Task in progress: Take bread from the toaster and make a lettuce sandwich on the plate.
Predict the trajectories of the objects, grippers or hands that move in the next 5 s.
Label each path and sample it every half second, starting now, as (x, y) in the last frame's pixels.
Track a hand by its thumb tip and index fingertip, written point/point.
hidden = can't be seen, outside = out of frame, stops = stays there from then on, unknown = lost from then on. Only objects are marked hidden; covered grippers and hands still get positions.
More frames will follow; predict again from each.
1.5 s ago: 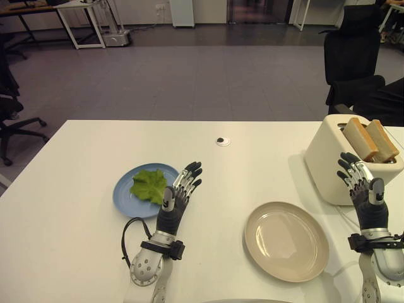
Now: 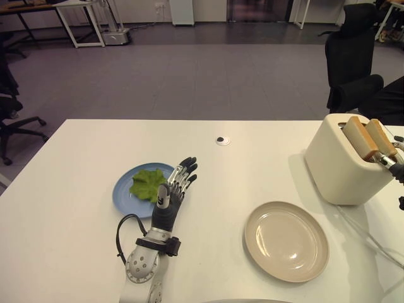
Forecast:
white bread slice: (378, 145) (390, 110) (381, 107) (307, 205) (283, 242) stops
green lettuce leaf: (150, 186) (150, 186) (150, 186) (150, 186) (150, 186) (150, 184) (153, 180) (222, 210) (277, 243) (283, 239) (282, 237)
left robot hand: (163, 186)/(189, 158) (163, 186)/(189, 158) (163, 185)/(189, 158) (159, 184)/(186, 157) (156, 180)/(166, 155) (156, 174)/(147, 154) (154, 168)/(154, 157) (223, 203)/(230, 191) (280, 237)/(288, 222) (313, 243)/(313, 206) (317, 235)/(318, 193)
right robot hand: (374, 156)/(395, 138) outside outside (321, 192)/(307, 169) (312, 211)/(292, 188) (340, 185)/(304, 161) (347, 180)/(307, 156) (368, 157)/(338, 134) (374, 130)/(389, 98) (355, 146)/(372, 128) (363, 148)/(376, 134)
human hand: outside outside outside outside outside outside outside outside (351, 112)/(339, 112) (347, 98)/(333, 98) (340, 97)/(330, 102)

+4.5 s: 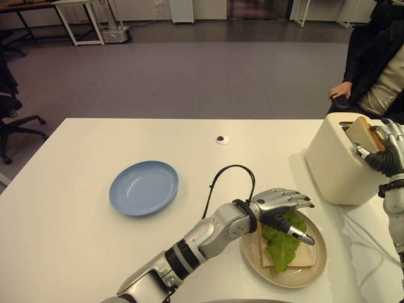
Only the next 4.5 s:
white bread slice: (284, 243) (284, 243) (284, 243) (284, 243) (284, 244) (285, 251) (285, 254) (284, 254) (280, 251) (268, 189)
white bread slice: (362, 141) (361, 140) (364, 125) (336, 140) (291, 227) (288, 237) (286, 243) (286, 242) (282, 238) (269, 178)
green lettuce leaf: (283, 239) (282, 237) (282, 237) (282, 238) (281, 241) (281, 251) (281, 257) (280, 256) (276, 252) (265, 189)
beige plate: (284, 246) (284, 246) (284, 246) (284, 246) (284, 247) (284, 254) (284, 258) (283, 258) (279, 254) (266, 189)
left robot hand: (313, 243)/(313, 206) (317, 235)/(318, 193) (306, 226)/(308, 182) (293, 231)/(302, 166) (278, 284)/(306, 202) (268, 295)/(298, 241) (252, 300)/(278, 270) (225, 297)/(238, 286) (232, 292)/(235, 288) (240, 224)/(243, 217)
right robot hand: (355, 146)/(372, 128) (363, 148)/(376, 134) (376, 124)/(390, 109) (361, 130)/(369, 118) (302, 204)/(303, 195) (309, 191)/(293, 183) (318, 209)/(296, 201) (329, 273)/(319, 263) (311, 300)/(315, 290) (286, 230)/(286, 221)
human hand: (347, 98)/(333, 98) (340, 97)/(330, 102) (337, 104)/(323, 106) (334, 102)/(324, 103) (341, 106)/(326, 102) (341, 108)/(326, 105) (342, 110)/(326, 108) (342, 111)/(326, 109) (340, 114)/(324, 112) (350, 111)/(336, 109)

